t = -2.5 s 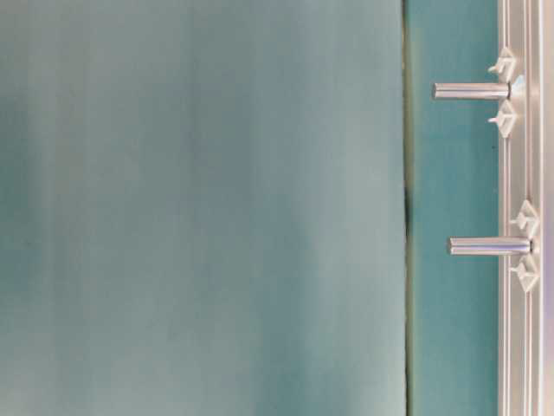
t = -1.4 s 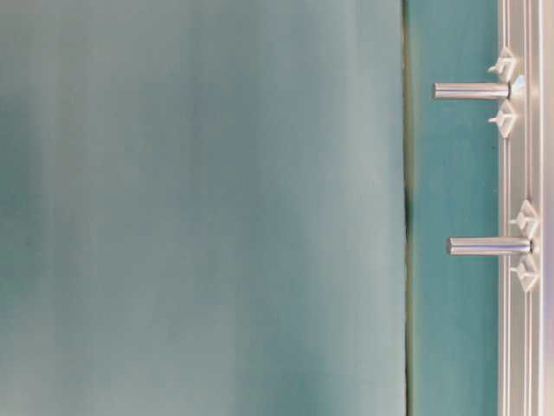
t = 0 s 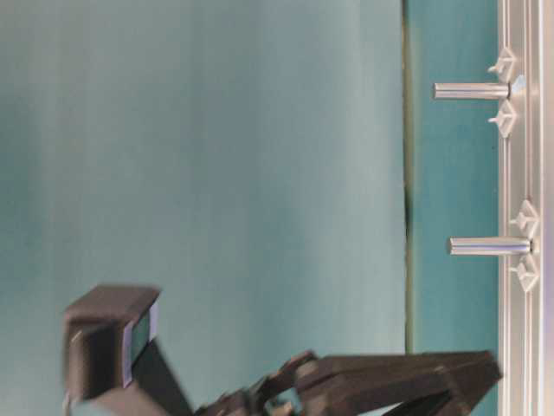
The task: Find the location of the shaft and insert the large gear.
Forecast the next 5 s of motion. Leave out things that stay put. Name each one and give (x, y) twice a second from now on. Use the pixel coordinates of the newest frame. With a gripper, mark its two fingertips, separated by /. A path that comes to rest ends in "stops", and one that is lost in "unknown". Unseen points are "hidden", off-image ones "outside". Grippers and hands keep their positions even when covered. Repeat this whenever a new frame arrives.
robot's left gripper: (459, 342)/(463, 345) (515, 314)/(520, 317) (545, 289)/(550, 292) outside outside (523, 257)/outside (534, 268)/outside (551, 271)/outside outside outside outside

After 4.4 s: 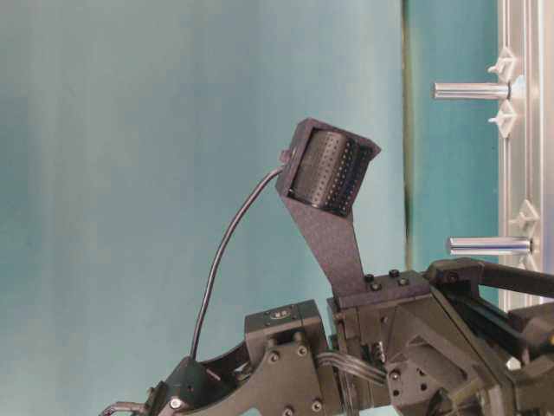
large blue gear: hidden hidden hidden hidden (472, 262) (408, 185) (380, 127) (401, 94) (426, 76) (433, 80) (432, 86)
robot's left gripper: outside outside outside (510, 287)/outside (379, 216)/(421, 243) (315, 148)/(347, 166) (306, 105)/(337, 115) (328, 79)/(361, 82) (352, 57)/(388, 58) (360, 68)/(395, 69) (359, 78)/(392, 78)

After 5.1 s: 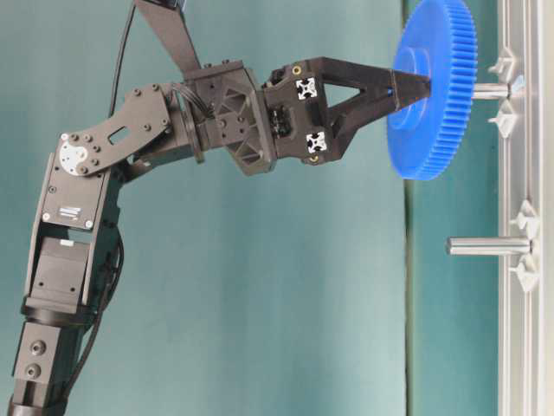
large blue gear: (432, 88) (431, 89) (431, 89) (431, 88) (431, 88) (431, 89) (462, 88) (491, 88) stops
robot's left gripper: (358, 78)/(392, 78) (363, 91)/(396, 92) (368, 92)/(402, 94) (360, 84)/(393, 85) (360, 85)/(392, 85) (357, 89)/(392, 90) (335, 91)/(367, 91) (329, 87)/(360, 86) (323, 69)/(355, 66) (321, 75)/(352, 69) (308, 85)/(338, 78)

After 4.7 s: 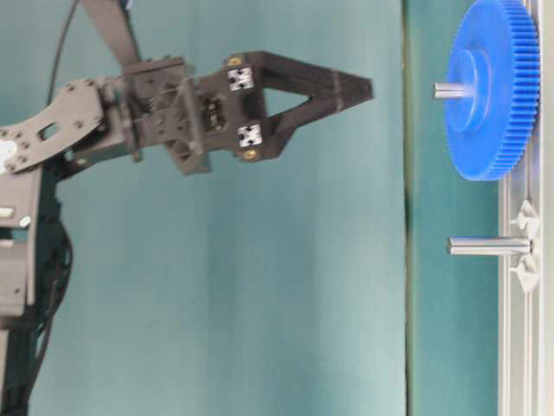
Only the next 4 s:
robot's left gripper: (308, 80)/(337, 73) (325, 92)/(358, 84) (309, 87)/(341, 74) (305, 88)/(335, 73) stops

